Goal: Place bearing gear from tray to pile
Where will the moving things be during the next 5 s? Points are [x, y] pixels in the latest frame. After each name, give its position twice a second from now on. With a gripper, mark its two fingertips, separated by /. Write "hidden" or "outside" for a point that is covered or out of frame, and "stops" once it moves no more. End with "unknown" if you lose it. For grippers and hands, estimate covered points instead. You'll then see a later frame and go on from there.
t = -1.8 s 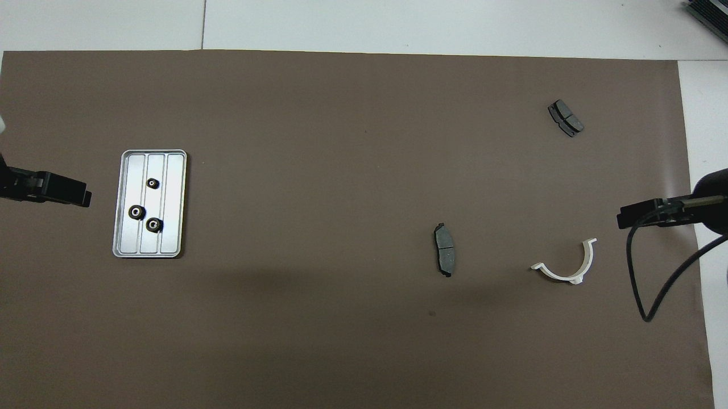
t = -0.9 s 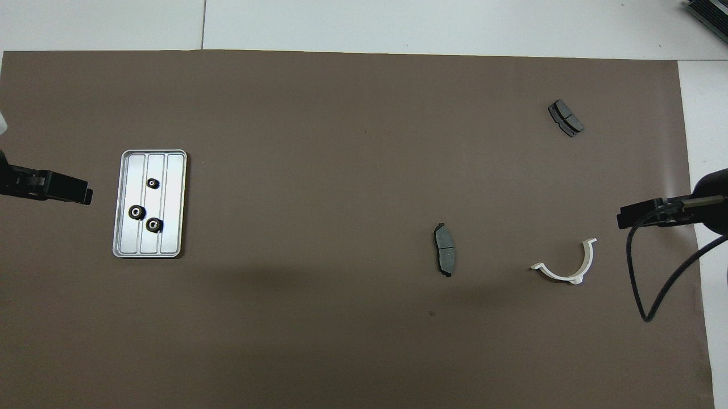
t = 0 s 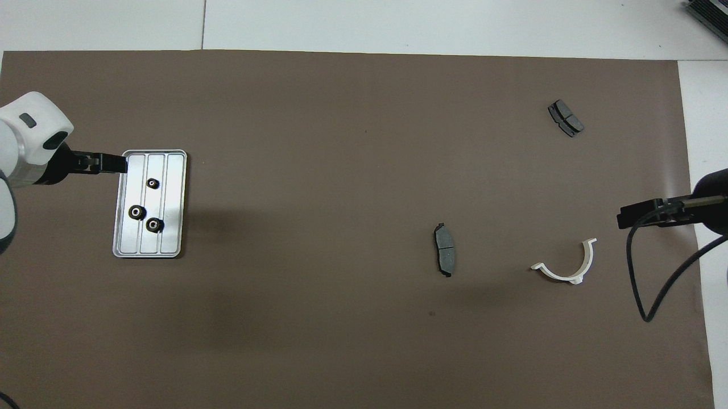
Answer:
small black bearing gear: [152, 183] [152, 183] [152, 183] [152, 183] [152, 183] [152, 179] [178, 163] [315, 166] hidden hidden hidden
robot's left gripper: [121, 166]/[72, 165] [150, 173]/[108, 173] [157, 181]/[137, 181] [160, 182]/[140, 182] [160, 183]/[145, 183] [154, 182]/[144, 182] [184, 166]/[173, 168] [311, 170]/[301, 175] [343, 169]/[335, 176] [343, 173]/[336, 180] [346, 168]/[322, 191]
robot's right gripper: [683, 217]/[624, 220] [683, 217]/[624, 220] [683, 217]/[624, 220] [683, 217]/[624, 220] [685, 217]/[626, 220] [688, 217]/[628, 220] [685, 217]/[626, 220] [689, 214]/[629, 216] [693, 209]/[633, 210] [697, 210]/[637, 210] [703, 213]/[643, 209]

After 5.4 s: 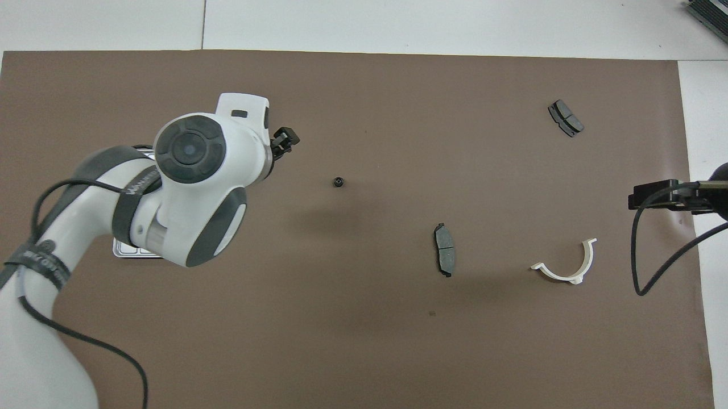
large black bearing gear: hidden [136, 211] [136, 211] [136, 211] [136, 211] [127, 203] [122, 188] [129, 179] [147, 177] [188, 173] [283, 184]
robot's left gripper: [278, 146]/[243, 175] [172, 171]/[130, 193] [128, 198]/[99, 215] [141, 198]/[115, 215] [145, 199]/[123, 213] [138, 203]/[124, 210] [122, 178]/[104, 184] [137, 171]/[119, 177] [143, 172]/[125, 177] [193, 163]/[176, 171] [287, 174]/[273, 182]
robot's right gripper: [693, 206]/[634, 201] [633, 177]/[576, 177] [516, 132]/[468, 130] [411, 138]/[369, 133] [372, 154]/[333, 148] [366, 171]/[333, 168] [357, 178]/[326, 176] [356, 181]/[332, 180] [349, 180]/[335, 180] [355, 173]/[346, 173] [443, 133]/[433, 132]

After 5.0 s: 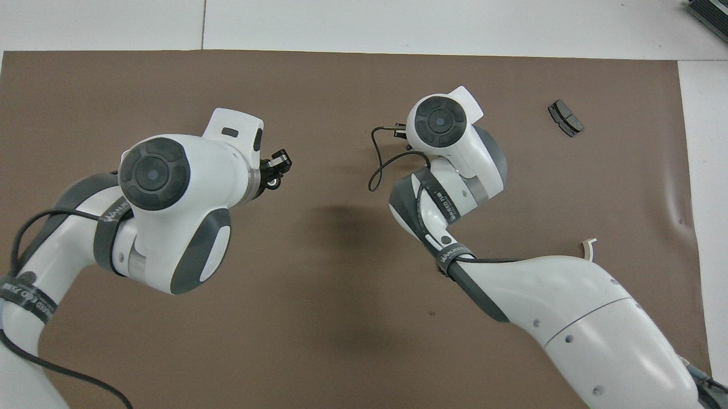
large black bearing gear: [273, 182] [337, 201] [349, 206] [348, 207] [347, 208] hidden hidden hidden hidden hidden hidden
large black bearing gear: hidden [154, 225] [154, 225] [154, 225] [154, 225] [154, 225] [154, 225] [154, 225] [137, 194] [175, 174] [231, 159]
robot's left gripper: [278, 171]/[263, 180] [347, 194]/[335, 203] [354, 187]/[327, 210] [264, 161]/[229, 190] [158, 176]/[117, 195] [154, 210]/[120, 225] [159, 218]/[139, 228] [157, 219]/[143, 225] [137, 191]/[122, 198] [164, 167]/[147, 174] [233, 149]/[218, 157]
robot's right gripper: [433, 136]/[423, 135] [515, 130]/[506, 128] [545, 138]/[531, 134] [555, 133]/[517, 123] [464, 135]/[424, 124] [393, 167]/[354, 159] [368, 196]/[332, 193] [370, 201]/[339, 200] [365, 205]/[337, 206] [360, 207]/[344, 208] [372, 196]/[357, 197]

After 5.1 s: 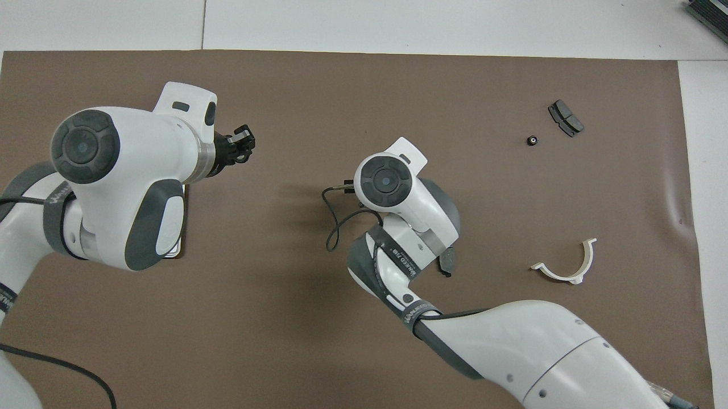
large black bearing gear: [241, 156] [306, 175] hidden [348, 193] [348, 193] [348, 193] hidden hidden hidden hidden hidden
robot's left gripper: [244, 148]/[230, 157] [336, 182]/[324, 191] [353, 183]/[342, 193] [337, 154]/[305, 181] [254, 150]/[210, 164] [179, 172]/[126, 170] [118, 186]/[56, 180] [100, 191]/[38, 187] [100, 191]/[39, 188] [90, 199]/[28, 193] [86, 200]/[24, 194]
robot's right gripper: [384, 187]/[369, 187] [490, 141]/[475, 139] [519, 142]/[504, 140] [519, 152]/[493, 148] [473, 145]/[439, 141] [389, 172]/[355, 170] [363, 192]/[332, 194] [367, 189]/[340, 191] [366, 190]/[341, 192] [365, 193]/[343, 195] [365, 191]/[350, 192]

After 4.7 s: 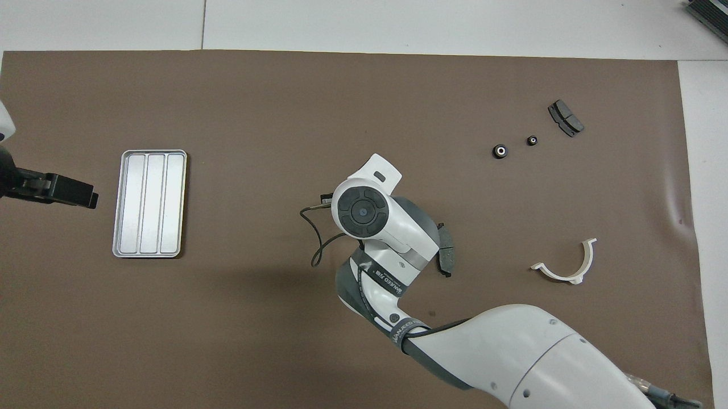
large black bearing gear: hidden hidden hidden hidden [537, 97] [522, 94] [504, 96] stops
robot's right gripper: [362, 193]/[347, 194] [387, 176]/[373, 177] [481, 141]/[467, 141] [538, 125]/[523, 126] [542, 115]/[527, 115] [535, 93]/[520, 93] [532, 89]/[500, 89] [558, 97]/[520, 95] [615, 156]/[561, 152] [657, 176]/[595, 168] [657, 172]/[597, 162]

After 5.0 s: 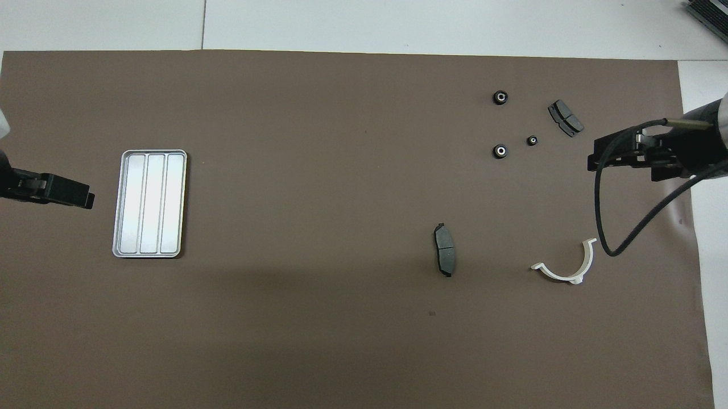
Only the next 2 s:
robot's right gripper: [654, 172]/[594, 163] [683, 170]/[623, 158] outside/[675, 142] [709, 173]/[648, 162] [678, 182]/[619, 177]

